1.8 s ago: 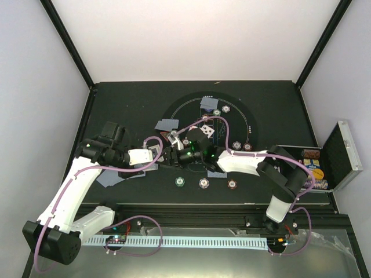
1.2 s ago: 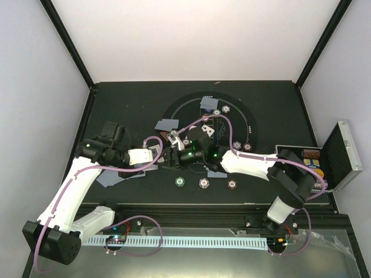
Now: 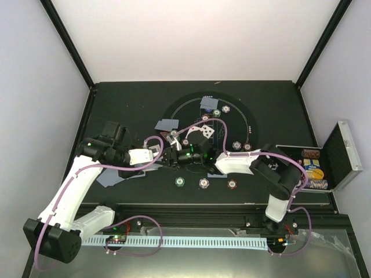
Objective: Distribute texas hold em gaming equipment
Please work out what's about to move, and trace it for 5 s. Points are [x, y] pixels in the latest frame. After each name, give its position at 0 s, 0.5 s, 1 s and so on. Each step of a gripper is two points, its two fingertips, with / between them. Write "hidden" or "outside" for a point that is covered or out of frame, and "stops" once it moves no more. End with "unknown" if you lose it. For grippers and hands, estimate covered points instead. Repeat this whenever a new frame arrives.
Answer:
red-suit playing card: [153, 162] [166, 155] [197, 119] [205, 125] [213, 132] [217, 136] stops
blue-backed playing card: hidden [148, 163] [148, 163] [148, 163] [148, 163] [148, 163] [150, 162] [151, 161] [152, 161] [172, 150] [206, 131]
robot's right gripper: [153, 161]/[157, 163] [169, 154]/[169, 154] [202, 115]/[202, 115] [217, 133]/[218, 132] [198, 136]/[211, 129] [166, 150]/[180, 150] [146, 163]/[157, 165] [140, 164]/[149, 168] [149, 161]/[156, 163] [162, 158]/[162, 158] [201, 131]/[201, 131]

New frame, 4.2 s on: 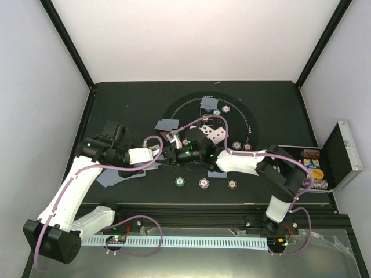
blue-backed playing card: [153, 160] [188, 141] [221, 124] [227, 128] [227, 129] [227, 129] [227, 129] [227, 129] hidden hidden [227, 129]
blue-backed playing card: hidden hidden [148, 162] [148, 162] [149, 162] [150, 161] [150, 161] [154, 159] [170, 148] [194, 135] [225, 122]
robot's left gripper: [141, 159]/[143, 171] [141, 158]/[143, 171] [141, 157]/[143, 170] [141, 157]/[143, 170] [141, 157]/[143, 170] [142, 158]/[144, 171] [142, 158]/[144, 170] [142, 158]/[144, 170] [141, 157]/[143, 170] [138, 159]/[141, 171] [130, 164]/[134, 174]
robot's right gripper: [153, 160]/[158, 161] [170, 153]/[170, 153] [223, 124]/[223, 124] [229, 127]/[238, 131] [192, 133]/[206, 137] [155, 156]/[165, 161] [142, 160]/[150, 165] [152, 159]/[157, 162] [162, 152]/[162, 152] [199, 130]/[199, 130] [227, 119]/[227, 119]

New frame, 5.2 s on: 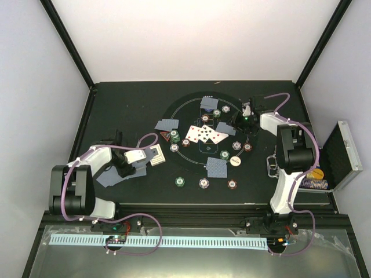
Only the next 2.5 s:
robot's left gripper: [130, 163]/[134, 173] [125, 154]/[133, 171] [128, 133]/[145, 143] [124, 129]/[143, 135] [119, 124]/[139, 128] [120, 126]/[139, 129]
robot's right gripper: [227, 123]/[233, 128] [233, 112]/[250, 120] [266, 134]/[288, 140] [269, 127]/[291, 135] [260, 126]/[282, 130] [260, 126]/[281, 129]

